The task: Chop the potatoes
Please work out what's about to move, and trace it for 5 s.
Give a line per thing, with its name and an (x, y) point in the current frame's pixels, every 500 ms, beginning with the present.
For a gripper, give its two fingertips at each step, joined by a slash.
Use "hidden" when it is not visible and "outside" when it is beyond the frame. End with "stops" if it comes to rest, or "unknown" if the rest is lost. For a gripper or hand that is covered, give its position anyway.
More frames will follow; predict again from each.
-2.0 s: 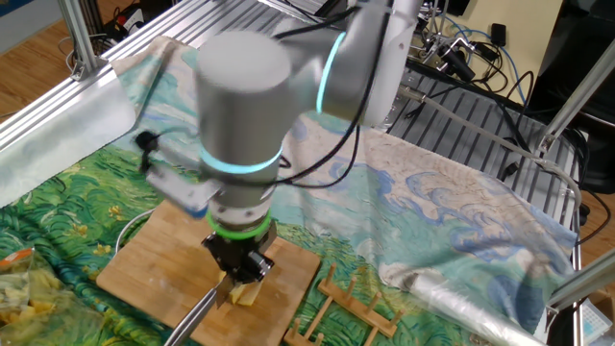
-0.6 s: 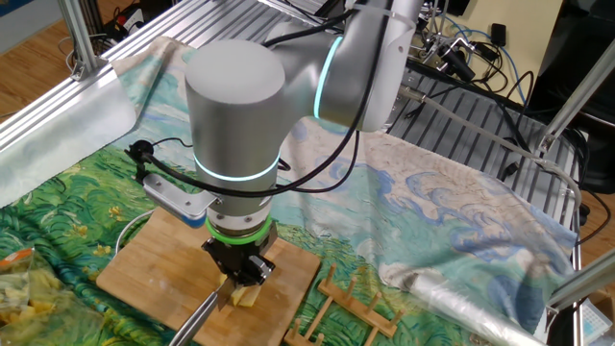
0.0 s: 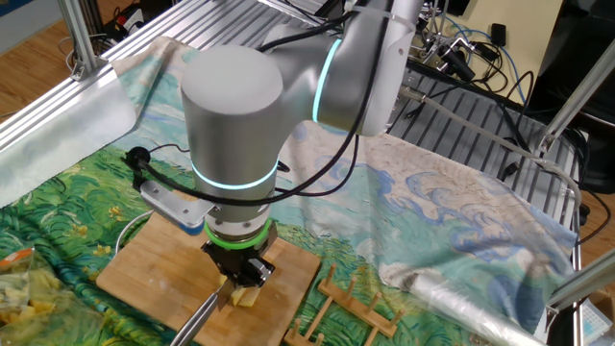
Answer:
steel kitchen knife: (220, 293) (217, 288) (218, 291) (219, 291) (219, 294) (219, 295) (216, 288) (214, 282) (215, 286) (216, 290) (217, 293)
gripper: (240, 284)/(239, 284) (239, 278)/(238, 277) (240, 283)/(239, 283) (241, 284)/(240, 283) (240, 285)/(239, 285) (238, 284)/(237, 283) (238, 278)/(237, 278) (237, 268)/(236, 268) (238, 280)/(237, 280) stops

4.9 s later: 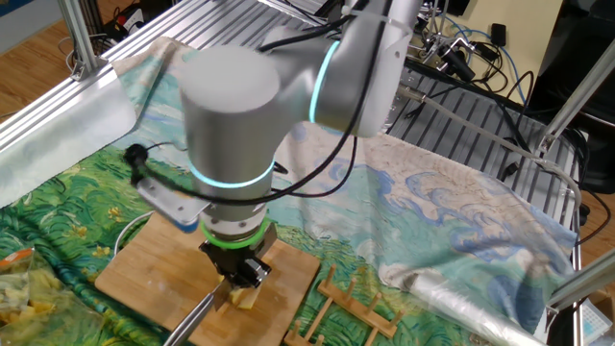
steel kitchen knife: (217, 292) (216, 295) (214, 287) (214, 288) (216, 291) (215, 292) (213, 284) (212, 282) (211, 277) (210, 274) (211, 287)
peeled potato chunk: (232, 286) (231, 289) (229, 281) (230, 283) (231, 286) (230, 288) (229, 278) (228, 276) (228, 271) (228, 269) (228, 284)
gripper: (237, 286)/(237, 286) (236, 285)/(236, 285) (236, 275)/(236, 274) (237, 275)/(236, 274) (239, 283)/(238, 282) (236, 284)/(236, 284) (235, 269)/(235, 269) (235, 272)/(234, 272) (235, 270)/(234, 269) (233, 266)/(233, 265) (234, 282)/(234, 281)

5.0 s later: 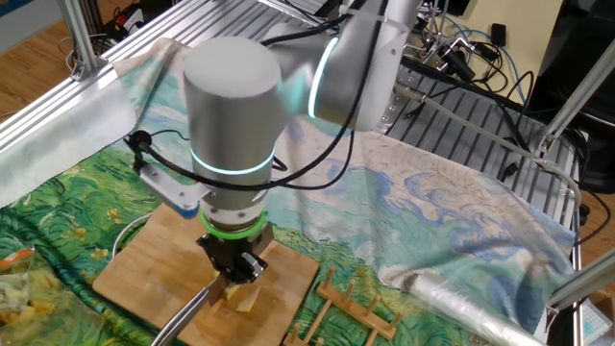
steel kitchen knife: (211, 287) (211, 289) (208, 283) (208, 276) (207, 274) (208, 284) (210, 287) stops
peeled potato chunk: (228, 284) (227, 284) (225, 277) (225, 271) (224, 270) (225, 280) (227, 283) stops
gripper: (234, 282)/(234, 281) (233, 283)/(232, 283) (232, 276)/(232, 275) (231, 268)/(230, 268) (230, 264)/(229, 264) (231, 277)/(231, 277) stops

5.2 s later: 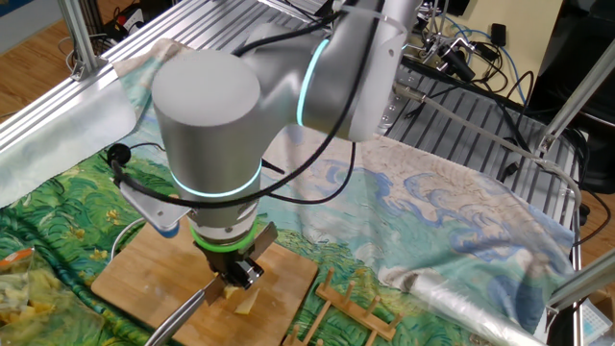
steel kitchen knife: (209, 289) (207, 282) (207, 279) (208, 277) (210, 279) (213, 291) (213, 297) (213, 298) (218, 299) stops
peeled potato chunk: (227, 284) (229, 284) (229, 284) (229, 284) (230, 284) (230, 287) (230, 292) (231, 293) (234, 294) stops
gripper: (232, 280)/(232, 280) (230, 271)/(230, 271) (230, 270)/(229, 270) (232, 269)/(232, 268) (234, 269)/(233, 269) (234, 289)/(233, 288) (233, 291)/(232, 291) (240, 289)/(240, 289) (241, 293)/(240, 292) stops

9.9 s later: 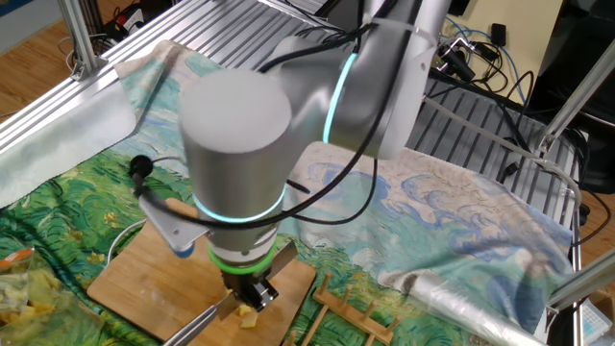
steel kitchen knife: (223, 304) (215, 288) (194, 281) (184, 282) (184, 282) (190, 281) (199, 278) (204, 276) (209, 273) stops
gripper: (246, 296)/(245, 296) (237, 281)/(236, 280) (213, 270)/(213, 270) (207, 274)/(207, 274) (207, 274)/(207, 274) (211, 274)/(211, 273) (223, 270)/(222, 270) (230, 269)/(229, 269) (236, 269)/(235, 269) stops

